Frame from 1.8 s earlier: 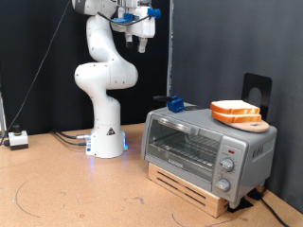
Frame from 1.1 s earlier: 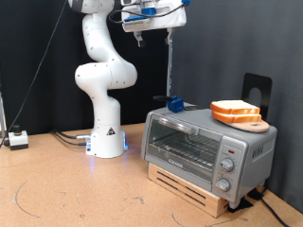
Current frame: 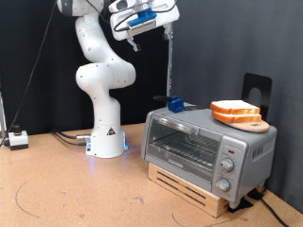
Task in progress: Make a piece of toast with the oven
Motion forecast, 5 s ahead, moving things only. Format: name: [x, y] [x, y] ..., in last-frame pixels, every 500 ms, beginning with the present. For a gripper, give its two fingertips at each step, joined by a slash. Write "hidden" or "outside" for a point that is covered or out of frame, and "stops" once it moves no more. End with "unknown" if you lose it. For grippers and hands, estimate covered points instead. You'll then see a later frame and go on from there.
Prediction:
glass oven door with gray handle: [180, 149] [180, 149] [180, 149] [180, 149] [180, 149] [180, 149] [180, 149] [180, 149] [178, 150] [175, 154] [173, 157]
gripper: [140, 50]/[164, 40] [140, 55]/[160, 44] [139, 76]/[158, 64] [142, 95]/[162, 83] [144, 93]/[165, 79] [150, 111]/[171, 98] [148, 122]/[168, 111] [147, 129]/[167, 118] [143, 131]/[164, 121] [131, 144]/[156, 137] [126, 155]/[151, 148]

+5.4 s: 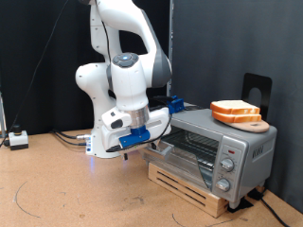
glass oven door with gray handle: [171, 159] [169, 162] [168, 163] [167, 164] [166, 167] [163, 174] [160, 188] stops
gripper: [127, 157]/[153, 149] [121, 164]/[147, 158] [124, 165]/[150, 157] [128, 161]/[154, 152] [120, 168]/[147, 161] [112, 179]/[140, 173] [107, 189]/[135, 184] [87, 198]/[117, 195] [96, 186]/[123, 175] [100, 161]/[123, 142] [99, 143]/[121, 125]

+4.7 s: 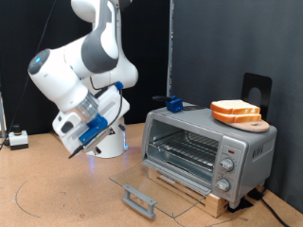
gripper: [100, 151]/[122, 132] [114, 134]/[131, 111] [133, 109]/[135, 85] [142, 101]/[137, 81] [160, 86]/[148, 73] [165, 80]/[154, 72] [172, 80]/[158, 76] [173, 90]/[161, 84] [179, 86]/[168, 83] stops

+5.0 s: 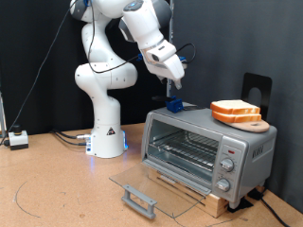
fork with blue grip block: [174, 104] [174, 104] [174, 104] [175, 104] [175, 104] [176, 103] [174, 96] [168, 96] [155, 98] [140, 103] [146, 106]
gripper: [178, 88]/[166, 84] [180, 98]/[167, 92] [181, 103]/[167, 97] [182, 108]/[169, 101] [180, 108]/[171, 103] [178, 107]/[172, 104] [178, 94]/[172, 91] [178, 92]/[173, 91] [155, 101]/[153, 99] [139, 107]/[138, 104] [146, 109]/[143, 107]

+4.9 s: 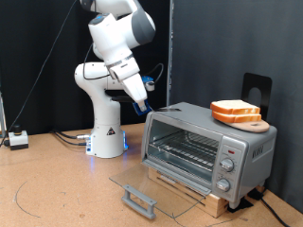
fork with blue grip block: [143, 106] [157, 106] [170, 106] [179, 105] [186, 104] [194, 104] [204, 105] [212, 107] [215, 108] [211, 108] [208, 107]
slice of bread: [235, 107] [235, 107] [235, 107] [237, 107] [240, 107] [243, 108] [246, 108] [249, 110] [249, 110] [247, 107] [244, 104]
gripper: [143, 109]/[140, 107] [155, 108]/[151, 106] [170, 109]/[166, 106] [180, 107]/[176, 104] [185, 108]/[181, 106] [194, 108]/[191, 106] [204, 109]/[200, 107] [213, 109]/[209, 106] [220, 111]/[216, 109] [219, 110]/[216, 108] [210, 109]/[207, 106]

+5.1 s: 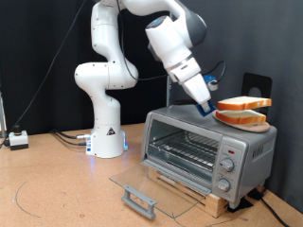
fork with blue grip block: [207, 107] [180, 112] [154, 111] [130, 110] [123, 118] [114, 137] [118, 153] [141, 155] [157, 149] [163, 144] [158, 141]
slice of bread: [244, 103] [217, 109] [191, 105] [168, 105] [160, 113] [150, 136] [152, 152] [172, 156] [186, 151] [191, 148] [189, 149]
gripper: [207, 110]/[204, 107] [179, 115]/[177, 111] [153, 115]/[151, 111] [127, 112]/[126, 108] [122, 120]/[120, 116] [112, 141]/[110, 136] [113, 158]/[111, 152] [139, 160]/[134, 156] [162, 154]/[156, 152] [163, 147]/[155, 146] [157, 144]/[148, 143]

